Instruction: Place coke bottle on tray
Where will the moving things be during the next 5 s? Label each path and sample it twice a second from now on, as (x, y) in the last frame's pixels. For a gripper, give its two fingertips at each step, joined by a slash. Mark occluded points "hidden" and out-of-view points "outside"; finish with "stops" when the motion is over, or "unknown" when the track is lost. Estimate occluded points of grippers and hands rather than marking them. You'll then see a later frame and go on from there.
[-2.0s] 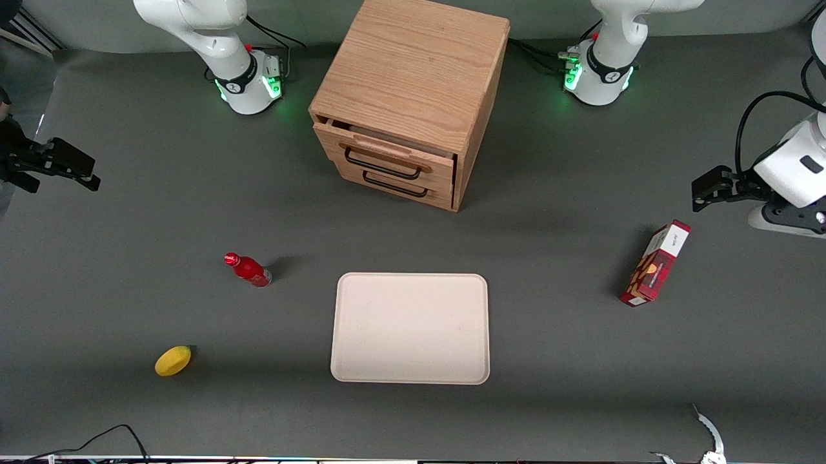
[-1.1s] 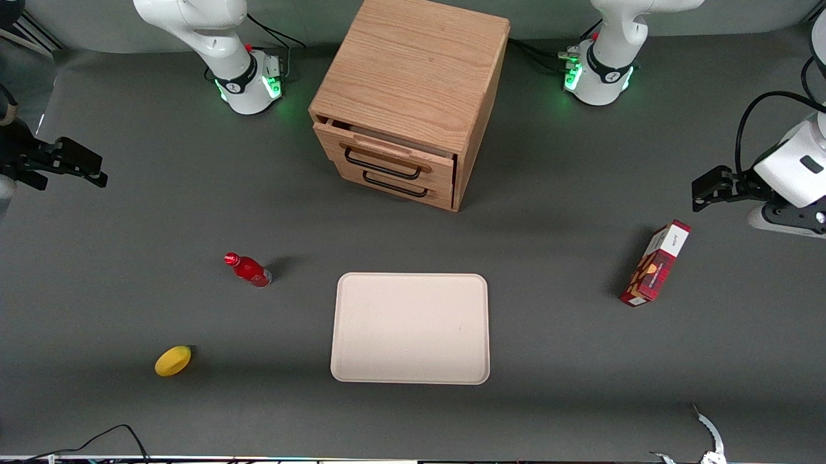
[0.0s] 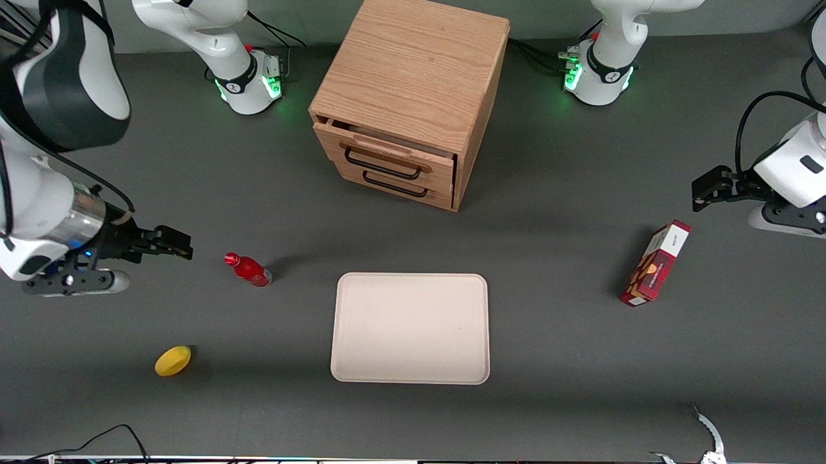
red coke bottle: (249, 269) (249, 269) (249, 269) (249, 269) (249, 269) (249, 269) (248, 269) (243, 266) (206, 250) (251, 274) (301, 301)
gripper: (141, 257)/(188, 254) (174, 276)/(215, 273) (194, 276)/(233, 274) (207, 261)/(245, 259) (210, 258)/(246, 255) (221, 259)/(239, 258) (225, 259)/(237, 258) (219, 255)/(233, 254) (178, 235)/(194, 235) (194, 235)/(211, 233) (268, 281)/(285, 278)

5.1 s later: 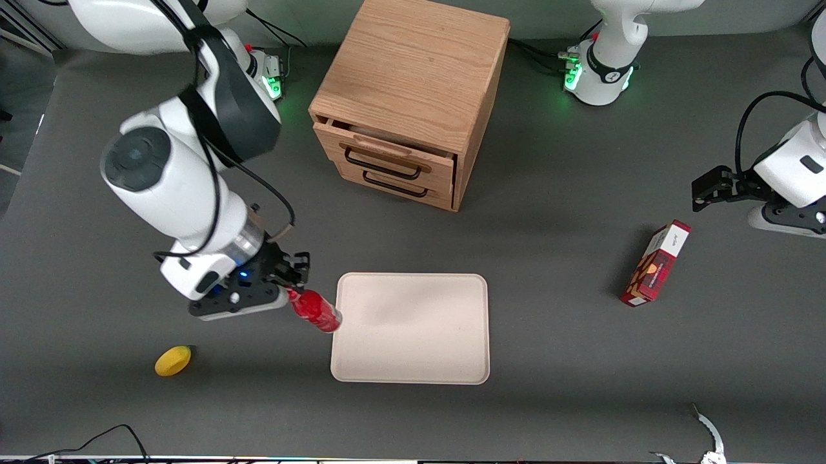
red coke bottle: (314, 308) (330, 329) (343, 346) (345, 347) (345, 350) stops
gripper: (284, 292)/(300, 289) (321, 315)/(335, 313) (319, 336)/(333, 334) (323, 336)/(336, 335) (322, 338)/(336, 336) (312, 339)/(341, 335) (304, 339)/(345, 334) (260, 325)/(303, 324) (174, 288)/(219, 288) (124, 243)/(170, 247) (96, 227)/(145, 223)

